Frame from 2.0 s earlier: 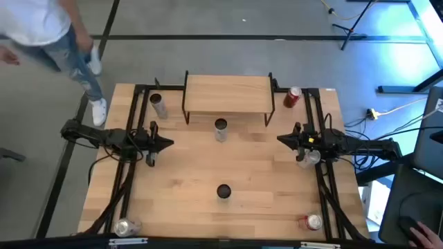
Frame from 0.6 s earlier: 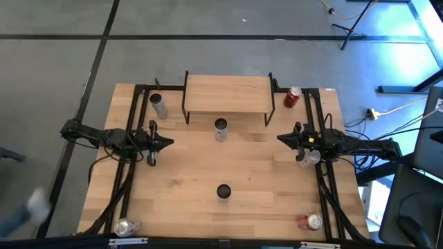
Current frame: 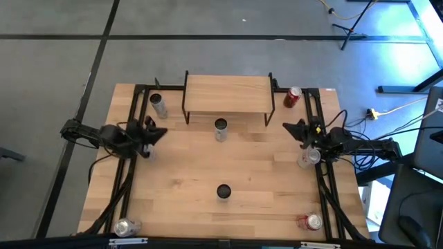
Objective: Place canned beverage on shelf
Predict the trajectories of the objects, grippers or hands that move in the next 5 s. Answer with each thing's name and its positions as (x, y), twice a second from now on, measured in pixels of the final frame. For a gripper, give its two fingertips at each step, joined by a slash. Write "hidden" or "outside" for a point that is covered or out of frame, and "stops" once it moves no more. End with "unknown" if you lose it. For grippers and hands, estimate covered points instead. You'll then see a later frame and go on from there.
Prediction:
silver can with black top: (221, 130) (221, 130) (221, 130) (221, 130) (221, 130) (221, 130) (221, 130) (221, 130) (217, 130) (239, 107) (258, 88)
robot's left gripper: (167, 129)/(167, 130) (160, 118)/(160, 118) stops
robot's right gripper: (284, 123)/(284, 123) (285, 116)/(285, 116) (260, 115)/(260, 115) (233, 119)/(236, 116) (218, 127)/(227, 115) (215, 127)/(225, 117) (216, 131)/(226, 121) (216, 130)/(222, 123) (216, 130)/(220, 121) (241, 108)/(244, 98) (257, 86)/(259, 77)

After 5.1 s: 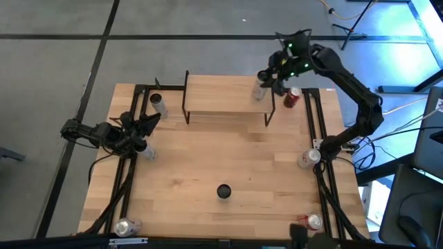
robot's left gripper: (161, 114)/(160, 117) (160, 111)/(160, 114) (160, 111)/(160, 114) (160, 111)/(160, 114) (160, 111)/(160, 114) (161, 112)/(160, 115) (179, 124)/(179, 129) (204, 143)/(204, 151) (199, 138)/(201, 145) (183, 118)/(186, 124) (162, 105)/(171, 114)
robot's right gripper: (262, 83)/(264, 75) (269, 80)/(270, 72) (268, 81)/(269, 72) (267, 79)/(269, 68) (264, 74)/(267, 61) (247, 118)/(248, 104) (253, 147)/(256, 132) (271, 176)/(272, 159) (279, 193)/(280, 176) (268, 176)/(272, 160) (257, 147)/(262, 133)

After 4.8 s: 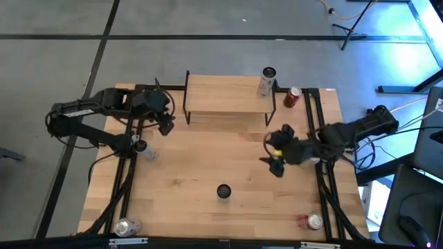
silver can with black top: hidden (159, 106) (159, 106) (159, 106) (159, 106) (159, 105) (161, 104) (170, 125) (184, 146) hidden hidden
robot's left gripper: (169, 110)/(175, 118) (159, 97)/(170, 107) (152, 95)/(166, 100) (149, 93)/(161, 95) (150, 98)/(163, 100) (152, 102)/(162, 104) (155, 99)/(163, 102) (157, 116)/(164, 121) (181, 137)/(185, 146) (200, 154)/(198, 165) (200, 165)/(193, 174)
robot's right gripper: (259, 157)/(265, 143) (258, 138)/(260, 123) (260, 124)/(261, 109) (261, 117)/(264, 102) (261, 117)/(264, 103) (261, 117)/(264, 103) (257, 114)/(261, 100) (253, 123)/(257, 110) (258, 158)/(256, 142) (262, 168)/(262, 154) (258, 169)/(258, 154)

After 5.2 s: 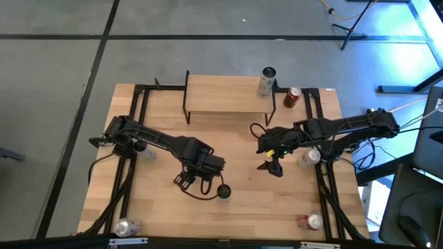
robot's left gripper: (200, 167)/(193, 177) (208, 169)/(201, 179) (208, 170)/(200, 181) (206, 165)/(199, 180) (194, 155)/(204, 167) (195, 169)/(209, 176) (197, 170)/(211, 176) (200, 170)/(209, 176) (203, 162)/(203, 172) (215, 161)/(208, 170) (220, 165)/(213, 174)

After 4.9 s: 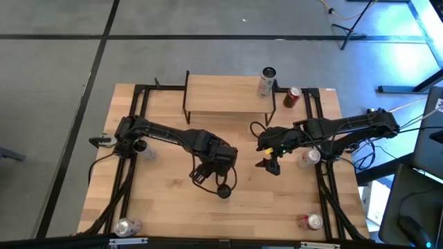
silver can with black top: hidden hidden hidden hidden hidden hidden hidden hidden (228, 162) (235, 125) (242, 109)
robot's left gripper: (218, 164)/(211, 172) (220, 166)/(212, 177) (218, 161)/(213, 174) (202, 149)/(208, 162) (202, 150)/(212, 160) (211, 156)/(220, 170) (213, 159)/(219, 173) (213, 164)/(219, 178) (221, 160)/(224, 170) (233, 112)/(235, 123) (242, 92)/(244, 102)
robot's right gripper: (256, 165)/(257, 151) (256, 166)/(257, 152) (256, 166)/(257, 152) (257, 166)/(258, 152) (257, 166)/(258, 152) (257, 166)/(257, 152) (257, 166)/(257, 152) (257, 166)/(257, 152) (258, 163)/(257, 148) (259, 129)/(260, 118) (265, 110)/(265, 109)

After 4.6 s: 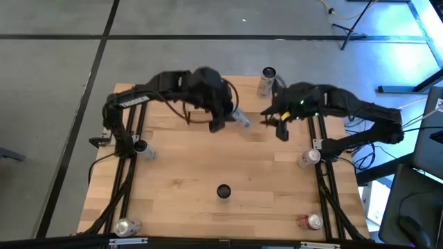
silver can with black top: (237, 116) (243, 108) (248, 100) (252, 97) (258, 97) (264, 90) (267, 99) (264, 96) stops
robot's left gripper: (234, 106)/(235, 116) (243, 91)/(245, 102) (248, 87)/(251, 98) (252, 86)/(255, 97) (259, 85)/(263, 95) (262, 76)/(266, 86) (267, 87)/(269, 97) (267, 85)/(269, 95) (269, 81)/(271, 92) (267, 83)/(270, 93) (268, 84)/(271, 94)
robot's right gripper: (261, 122)/(261, 115) (265, 110)/(265, 109) (262, 109)/(262, 109) (261, 110)/(261, 110) (285, 104)/(285, 104) (286, 107)/(286, 107) (277, 109)/(277, 109) (271, 107)/(271, 107) (273, 108)/(273, 108) (278, 111)/(278, 111) (278, 111)/(278, 110)

